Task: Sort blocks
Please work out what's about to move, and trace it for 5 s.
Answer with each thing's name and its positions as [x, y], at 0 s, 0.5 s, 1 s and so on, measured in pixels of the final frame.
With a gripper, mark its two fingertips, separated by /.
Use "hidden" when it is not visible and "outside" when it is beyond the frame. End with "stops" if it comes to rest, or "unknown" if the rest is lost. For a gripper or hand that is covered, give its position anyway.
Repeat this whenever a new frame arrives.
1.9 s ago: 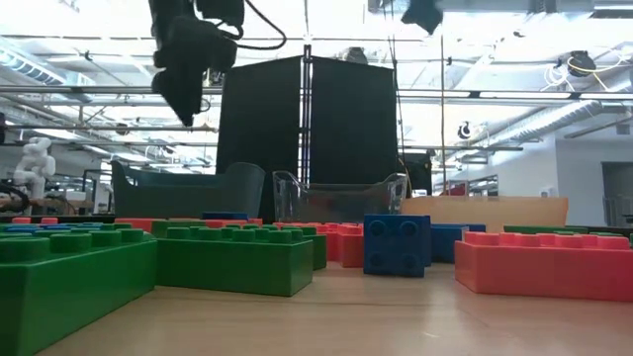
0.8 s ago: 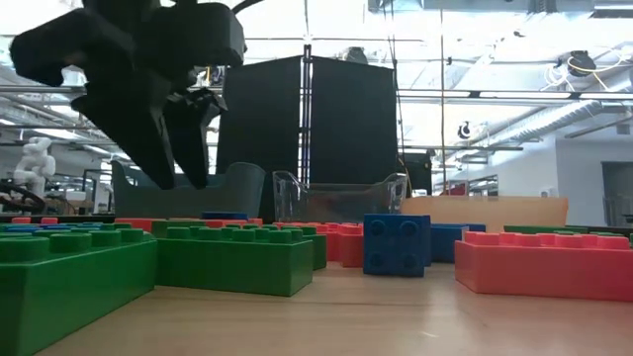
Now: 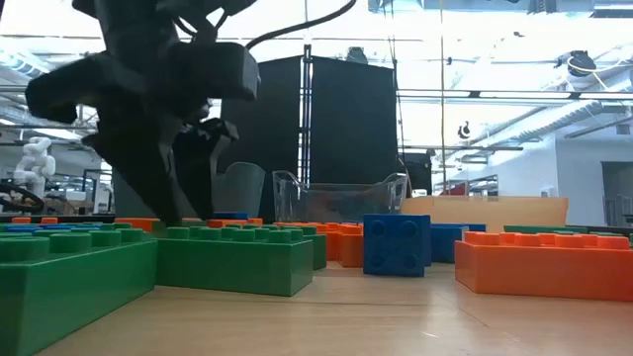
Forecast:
green block: [179, 230] [176, 230] [173, 230] [208, 173] [229, 118] [202, 124] [172, 174] hidden hidden hidden hidden
robot's left gripper: [204, 221]/[171, 225] [192, 247]/[155, 257] [170, 253]/[144, 259] [200, 213]/[185, 214] [243, 111]/[249, 111] [197, 129]/[207, 131] [170, 178]/[180, 180] [165, 201]/[181, 205] [198, 151]/[216, 148] [195, 61]/[202, 37] [143, 35]/outside
robot's right gripper: outside/[484, 10] outside/[486, 8] outside/[487, 6] outside/[487, 6] outside/[483, 10] outside/[473, 9] outside/[462, 2] outside/[455, 5] stops

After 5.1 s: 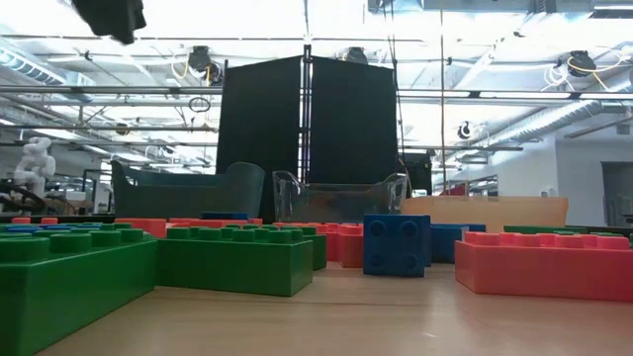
long green block: [8, 238] [8, 238] [8, 238] [8, 238] [8, 238] [8, 238] [6, 238] [9, 161] [49, 103] [143, 101] [219, 127]
robot's left gripper: [125, 43]/outside [19, 52]/outside outside outside outside outside outside outside outside [124, 122]/[119, 106] [202, 146]/[202, 138]

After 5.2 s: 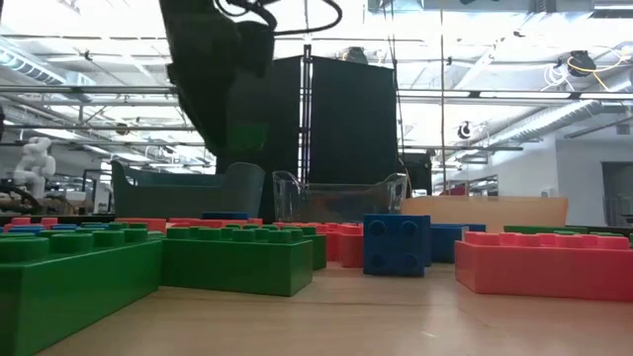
long green block: [240, 136] [250, 152] [245, 162] [241, 144] [232, 134] hidden hidden hidden hidden hidden hidden
robot's left gripper: [219, 153]/[220, 148] [234, 164]/[238, 162] [231, 171]/[235, 171] [231, 148]/[237, 147] [225, 144]/[233, 143] [204, 151]/[215, 150] [180, 179]/[192, 180] [178, 193]/[190, 193] [174, 193]/[197, 193] [222, 149]/[240, 142] [257, 91]/[271, 74]
robot's right gripper: outside/[460, 13] outside/[460, 13] outside/[460, 13] outside/[459, 12] outside/[456, 10] outside/[456, 10] outside/[455, 9] outside/[455, 9] outside/[455, 9] outside/[455, 9] [468, 54]/[465, 72]

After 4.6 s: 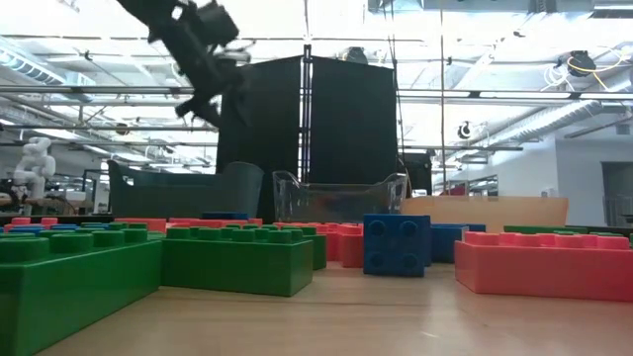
long green block: [545, 237] [545, 237] [545, 237] [545, 237] [543, 237] [541, 237] [541, 237] [526, 220] [454, 136] [372, 1] hidden
robot's left gripper: [233, 134]/[251, 126] [258, 83]/[271, 64] [242, 66]/[253, 44] [228, 64]/[236, 43] [224, 67]/[232, 46] [224, 67]/[232, 47] [223, 68]/[231, 48] [223, 69]/[231, 50] [248, 46]/[257, 22] outside outside
robot's right gripper: outside/[455, 9] [473, 86]/[474, 103] [486, 170]/[509, 183] [489, 211]/[520, 222] [512, 242]/[545, 247] [527, 258]/[560, 260] [535, 283]/[562, 282] [552, 280]/[567, 279] [442, 163]/[455, 165] [352, 7]/[362, 14] outside

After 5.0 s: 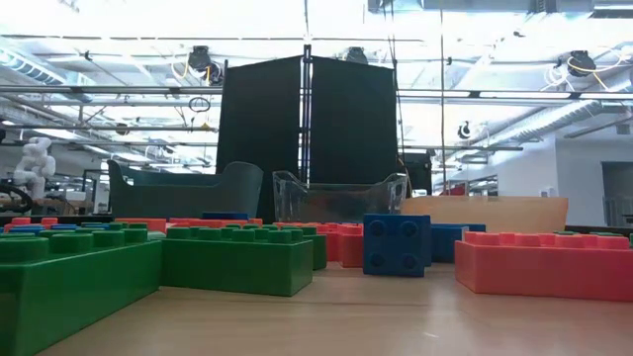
robot's right gripper: outside outside outside outside outside outside outside outside outside outside outside/[323, 2]

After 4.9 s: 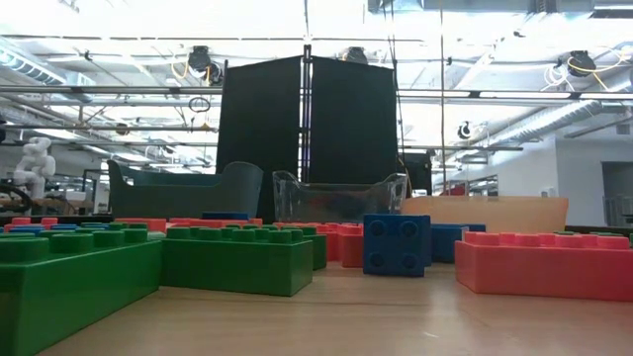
robot's left gripper: outside [219, 113]/[228, 111] [160, 168]/[173, 167] [154, 167]/[171, 167] [186, 158]/[204, 151] [221, 75]/[233, 59] [229, 39]/[236, 16] [230, 22]/outside [227, 28]/[232, 1] stops
robot's right gripper: outside outside/[330, 12] outside/[331, 13] outside/[331, 13] outside/[339, 20] [390, 50]/[397, 72] [441, 61]/[446, 89] [520, 122]/[517, 161] [561, 235]/[548, 244] outside/[618, 284] outside/[624, 329]

